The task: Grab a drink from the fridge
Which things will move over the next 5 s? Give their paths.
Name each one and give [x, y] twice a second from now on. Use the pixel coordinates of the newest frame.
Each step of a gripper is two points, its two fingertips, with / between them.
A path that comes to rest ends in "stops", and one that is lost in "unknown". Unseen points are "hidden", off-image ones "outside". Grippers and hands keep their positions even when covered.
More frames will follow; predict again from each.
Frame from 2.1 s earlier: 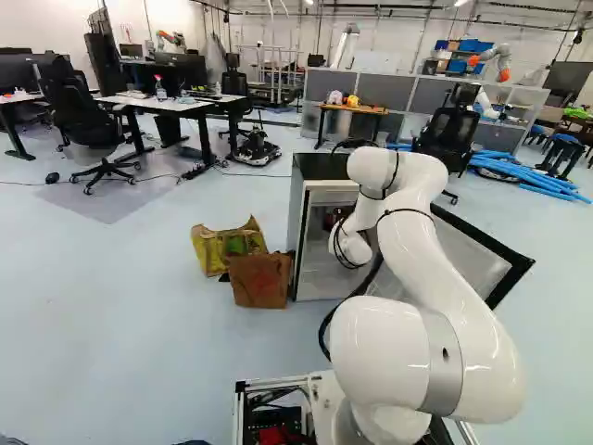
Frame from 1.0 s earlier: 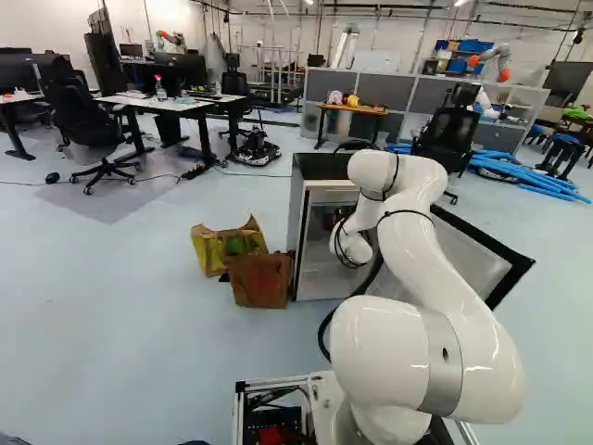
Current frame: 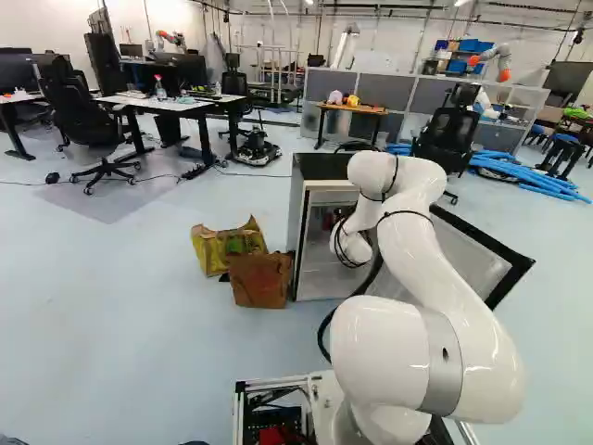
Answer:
robot's right gripper: [331, 221]/[349, 222] [332, 220]/[350, 222] [331, 219]/[349, 220] [331, 219]/[349, 220] [335, 219]/[344, 219] [336, 223]/[345, 223] [337, 224]/[347, 225] [339, 224]/[349, 225] [341, 225]/[351, 226] stops

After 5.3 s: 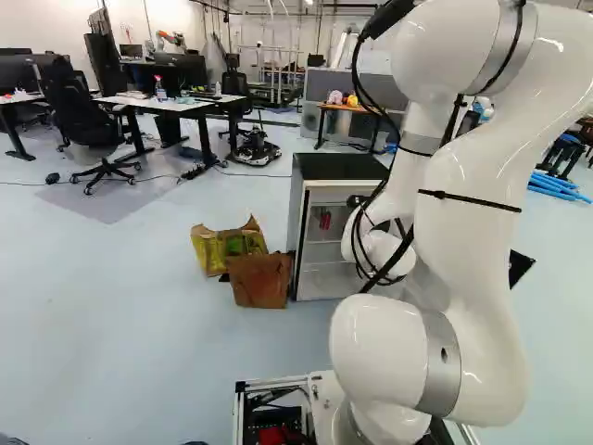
robot's right gripper: [346, 227]/[359, 228] [348, 220]/[360, 222] [350, 212]/[363, 213] [351, 207]/[364, 208] [351, 203]/[365, 204] [352, 199]/[365, 200] [352, 195]/[365, 196] [351, 189]/[365, 189] [350, 181]/[364, 181] [349, 172]/[362, 172] [346, 162]/[359, 162]

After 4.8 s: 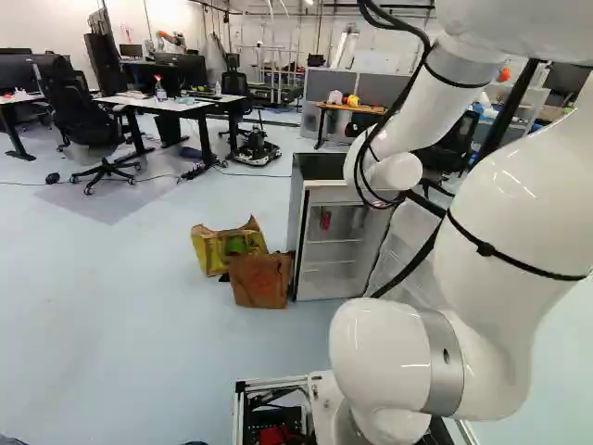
red drink can: hidden hidden [343, 162] [339, 159] [335, 157] [332, 157] stops
robot's right gripper: [348, 166]/[360, 166] [343, 159]/[355, 159] [337, 159]/[349, 158] [332, 155]/[343, 154] [329, 153]/[340, 153] [326, 151]/[336, 151] [322, 149]/[332, 150] [322, 150]/[332, 151] [322, 152]/[332, 153] [319, 151]/[336, 153] [315, 152]/[344, 156]

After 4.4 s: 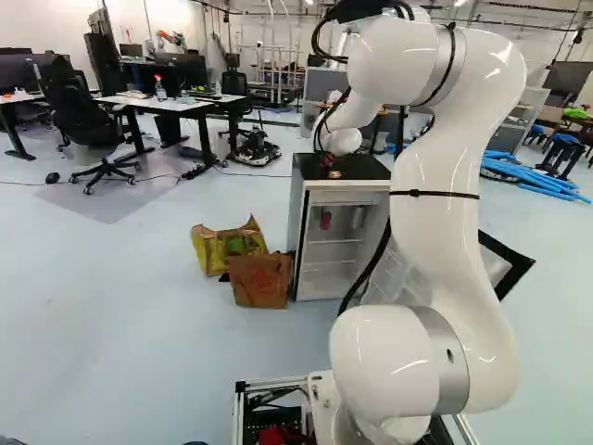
robot's right gripper: [321, 151]/[334, 153] [315, 151]/[343, 155] [318, 155]/[348, 159] [327, 159]/[359, 164] [339, 157]/[373, 163] [353, 155]/[389, 162] [368, 158]/[405, 167] [381, 168]/[420, 178] [396, 177]/[436, 189] [410, 182]/[452, 197] [422, 186]/[464, 201]

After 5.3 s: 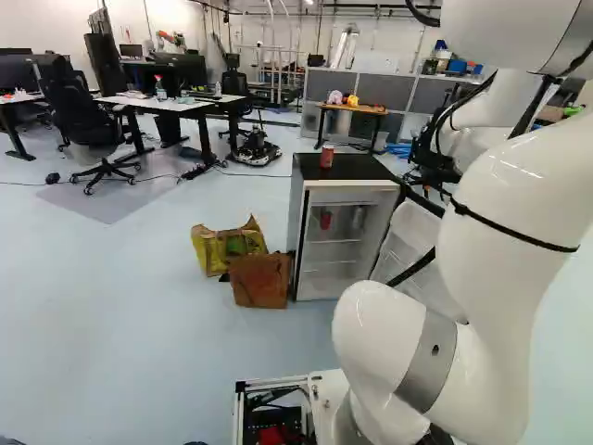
robot's right gripper: [429, 188]/[471, 204] [437, 191]/[480, 207] [443, 192]/[485, 209] [446, 195]/[486, 213] [450, 199]/[488, 219] [453, 202]/[489, 225] [459, 208]/[494, 231] [456, 212]/[491, 235] [456, 214]/[490, 238] [453, 217]/[489, 242] [449, 220]/[486, 246]

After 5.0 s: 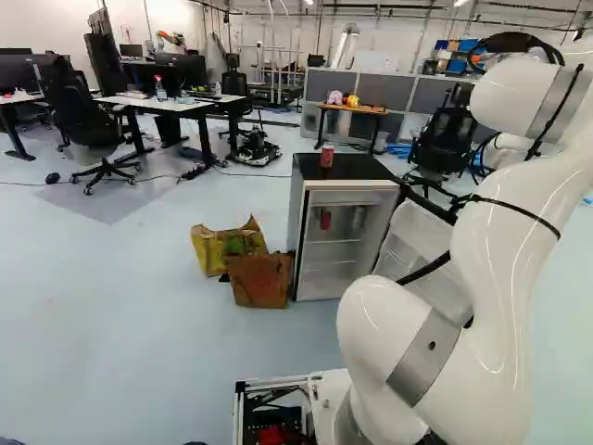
black fridge door with white lining: [441, 270] [433, 271] [425, 273] [414, 274] [401, 274] [389, 274] [378, 273] [366, 271] [358, 268] [350, 261] [345, 254]
robot's right gripper: [449, 220]/[486, 246] [445, 224]/[482, 251] [441, 228]/[478, 256] [434, 231]/[472, 260] [425, 234]/[464, 264] [416, 238]/[455, 267] [405, 241]/[446, 269] [393, 243]/[436, 270] [382, 244]/[425, 268] [371, 243]/[414, 263] [360, 242]/[403, 257]

